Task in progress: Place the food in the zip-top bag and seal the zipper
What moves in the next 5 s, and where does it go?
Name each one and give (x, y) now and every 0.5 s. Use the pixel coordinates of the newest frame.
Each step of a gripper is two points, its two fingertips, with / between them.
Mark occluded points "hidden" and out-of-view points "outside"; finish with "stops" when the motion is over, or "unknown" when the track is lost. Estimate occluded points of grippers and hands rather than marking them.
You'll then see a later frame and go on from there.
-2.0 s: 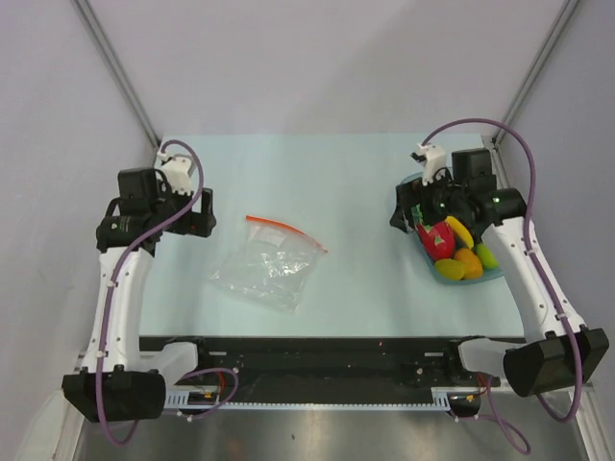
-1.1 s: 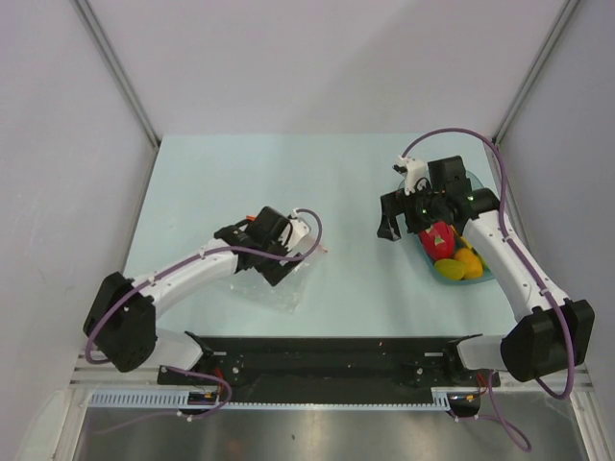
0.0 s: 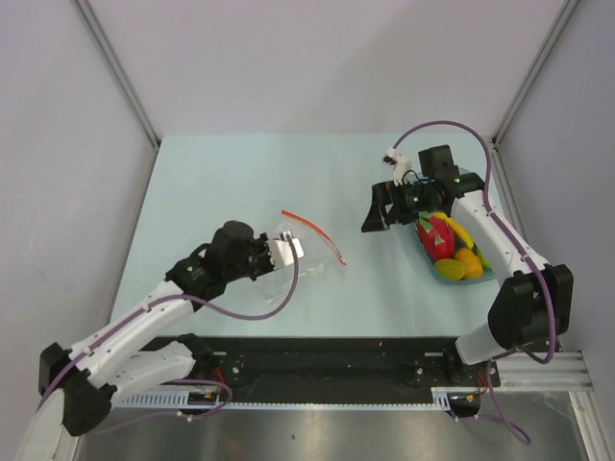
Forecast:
clear zip-top bag with orange zipper: (287, 257) (285, 260) (285, 258) (291, 258) (325, 223) (333, 233) (312, 280) (312, 288) (304, 280) (300, 270) (299, 252)
robot's left gripper: (276, 254)/(276, 254) (274, 258)/(274, 258) (275, 257)/(275, 257) (276, 259)/(276, 259) (258, 222)/(276, 256) (218, 187)/(253, 207) (275, 221)/(295, 247) (310, 252)/(324, 280) (298, 252)/(298, 252) (268, 239)/(268, 239) (287, 225)/(287, 225)
robot's right gripper: (363, 229)/(383, 222) (359, 221)/(371, 233) (321, 237)/(331, 248) (315, 241)/(317, 243) (324, 217)/(324, 217) (338, 259)/(338, 259) (331, 273)/(331, 273) (323, 278)/(323, 278) (323, 278)/(323, 278) (342, 260)/(335, 250) (360, 242)/(365, 202)

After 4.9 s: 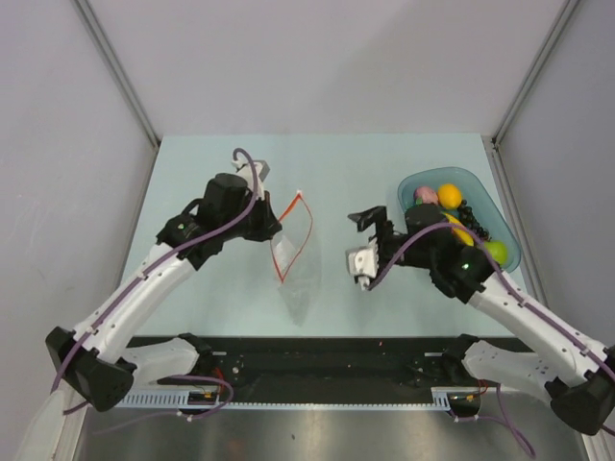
clear zip-top bag with orange zipper: (296, 257) (309, 236) (304, 223) (301, 235) (314, 242) (303, 266) (312, 269) (309, 270) stops
red dragon fruit: hidden (435, 237) (435, 237) (435, 237) (435, 237) (435, 237) (435, 237) (435, 237) (435, 237) (439, 237) (449, 214)
robot's left gripper: (280, 226)/(280, 226) (306, 211)/(306, 211) (289, 202)/(289, 202) (267, 222)/(267, 222) (298, 240)/(298, 240) (291, 243)/(291, 243) (302, 245)/(302, 245) (309, 244)/(309, 244) stops
robot's right gripper: (352, 255)/(348, 217) (351, 218)/(370, 208) (306, 223)/(317, 225) (338, 236)/(338, 236) (343, 247)/(343, 247) (329, 265)/(329, 265) (355, 239)/(365, 229) (410, 212)/(425, 200) (415, 219)/(428, 208) (420, 222)/(422, 220) (435, 194)/(439, 191)

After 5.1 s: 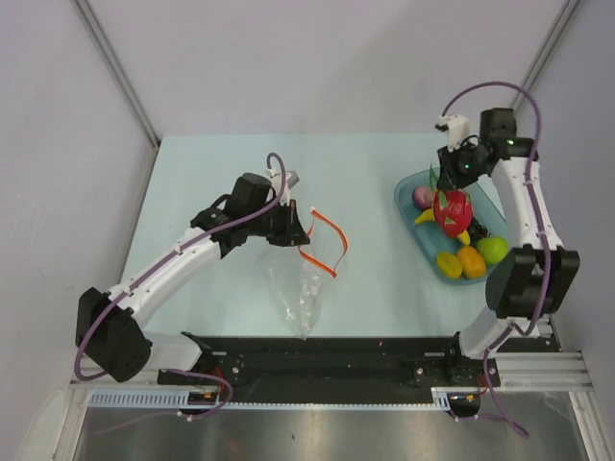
clear zip-top bag with orange zipper: (306, 269) (308, 265) (313, 259) (316, 254) (319, 252) (318, 249) stops
red dragon fruit: (452, 209) (378, 198) (334, 233) (327, 246) (317, 272) (312, 264) stops
yellow banana: (445, 223) (445, 223) (445, 223) (445, 223) (445, 223) (445, 223) (445, 223) (445, 223) (444, 216) (396, 210) (329, 206)
robot's left gripper: (309, 241)/(309, 241) (308, 238)/(308, 238) (310, 231)/(310, 231) (310, 230)/(310, 230) (309, 225)/(309, 225) (305, 230)/(305, 230) stops
robot's right gripper: (439, 186)/(445, 183) (395, 147)/(400, 145) (333, 200)/(338, 199) (325, 222)/(330, 221) (309, 237)/(325, 234) (342, 208)/(362, 196) (424, 215)/(445, 204) (438, 230)/(454, 216) (447, 221)/(450, 218) (410, 168)/(416, 165) (316, 197)/(319, 193)

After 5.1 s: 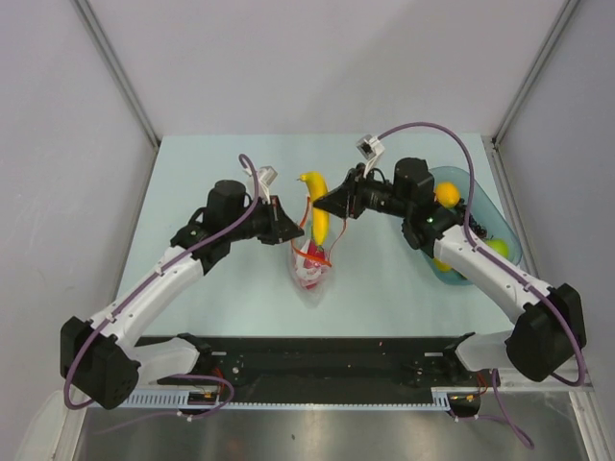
yellow banana: (317, 206) (320, 237) (323, 262) stops
yellow-green starfruit: (442, 255) (442, 255) (441, 255) (440, 253) (438, 251) (432, 235) (429, 229) (433, 240) (434, 242) (437, 237) (426, 227)
robot's right gripper: (316, 202)/(320, 199) (314, 230)/(332, 218) (371, 201)/(394, 190) (432, 247)/(450, 240) (428, 263)/(450, 252) (434, 252)/(446, 246) (435, 209)/(444, 204) (430, 215)/(455, 206) (427, 247)/(447, 229) (428, 248)/(440, 233) (433, 224)/(448, 210)

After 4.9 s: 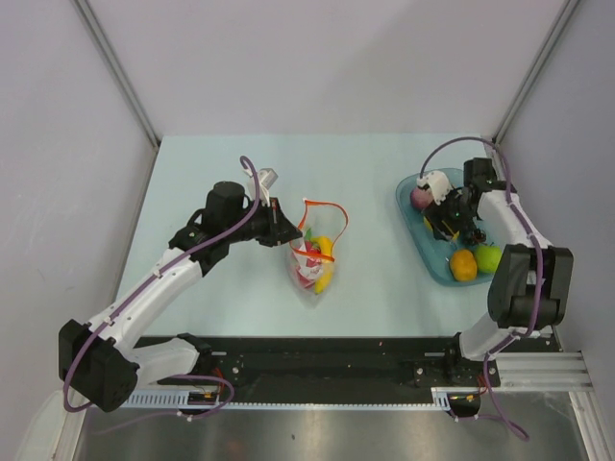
yellow-green starfruit: (440, 227) (378, 227) (317, 228) (324, 246) stops
purple onion: (422, 198) (422, 198) (423, 198) (423, 198) (423, 198) (423, 199) hidden (346, 174) (319, 244) (312, 242) (312, 242)
robot's right gripper: (436, 236)/(449, 222) (349, 193)/(363, 178) (309, 243)/(327, 230) (377, 189)/(401, 179) (417, 211)/(438, 201) (409, 207)/(430, 193) (416, 206)/(432, 196) (329, 187)/(339, 167) (315, 229)/(328, 208) (426, 177)/(454, 172) (434, 200)/(460, 197)

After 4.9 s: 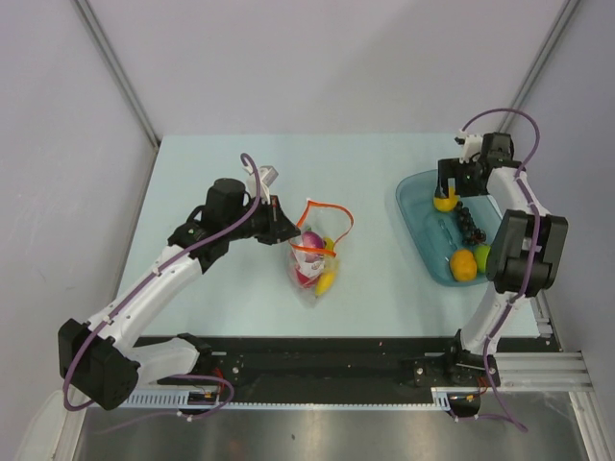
clear zip-top bag with orange zipper: (318, 251) (318, 251) (318, 251) (317, 251) (318, 252) (318, 253) (329, 257) (343, 275) (347, 292) (346, 295) (332, 295)
red dragon fruit: (308, 264) (308, 264) (308, 264) (308, 265) (307, 265) (306, 266) (334, 274) (361, 298) (365, 315) (364, 315) (348, 302)
yellow banana: (326, 268) (326, 268) (326, 268) (325, 270) (325, 271) (323, 273) (333, 281) (343, 300) (345, 315) stops
yellow-green starfruit: (324, 251) (324, 251) (324, 251) (324, 254) (325, 257) (324, 261) (324, 272) (326, 293) (329, 307) (330, 311) (322, 314)
purple onion: (312, 242) (312, 242) (312, 242) (309, 243) (309, 245) (308, 246) (336, 253) (360, 269) (360, 280) (360, 281) hidden
yellow lemon: (445, 199) (435, 199) (394, 164) (353, 207) (332, 236) (333, 241) (322, 252) (317, 266) (321, 275) (321, 282) (312, 295)
robot's left gripper: (299, 231)/(299, 231) (299, 231)/(299, 231) (299, 231)/(299, 231) (299, 231)/(299, 231) (298, 230)/(298, 230) (297, 230)/(297, 230) (305, 212)/(305, 212) (322, 237)/(324, 239) (306, 229)/(322, 244) (332, 249)/(340, 265) (353, 248)/(353, 248)
robot's right gripper: (437, 195)/(465, 192) (426, 203)/(447, 200) (395, 178)/(413, 170) (317, 224)/(327, 208) (331, 217)/(347, 196) (340, 223)/(348, 214) (340, 234)/(340, 234) (324, 248)/(324, 248) (339, 259)/(339, 259) (339, 267)/(339, 267) (322, 267)/(323, 266)

